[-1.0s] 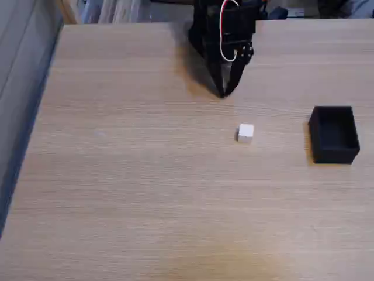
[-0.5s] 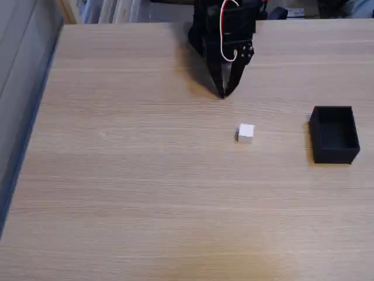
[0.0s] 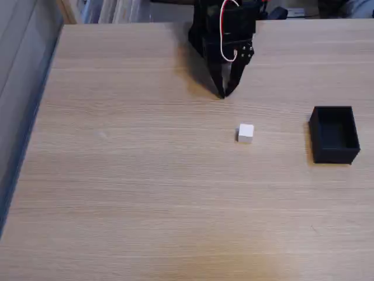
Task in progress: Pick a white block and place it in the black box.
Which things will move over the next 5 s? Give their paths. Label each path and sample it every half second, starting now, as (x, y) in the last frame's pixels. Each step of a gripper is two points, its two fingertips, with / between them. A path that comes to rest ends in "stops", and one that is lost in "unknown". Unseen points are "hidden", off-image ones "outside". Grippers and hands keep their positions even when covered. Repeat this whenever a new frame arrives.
white block: (246, 133) (246, 133) (246, 133) (246, 133) (246, 133) (246, 133) (246, 133) (244, 133) (275, 107) (324, 95) (345, 111)
gripper: (225, 97)/(225, 97) (225, 97)/(225, 97) (227, 97)/(229, 97) (237, 101)/(248, 100) (234, 113)/(259, 110) (237, 125)/(262, 124) (241, 137)/(266, 136) (241, 138)/(251, 138) (258, 120)/(268, 118) (324, 91)/(334, 86) (350, 119)/(359, 113)

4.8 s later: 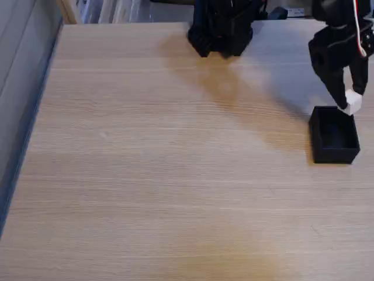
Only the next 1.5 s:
white block: (351, 102) (335, 125) (333, 134) (333, 134)
gripper: (349, 108)/(358, 102) (344, 122)/(365, 111) (265, 107)/(266, 107) (222, 99)/(222, 99)

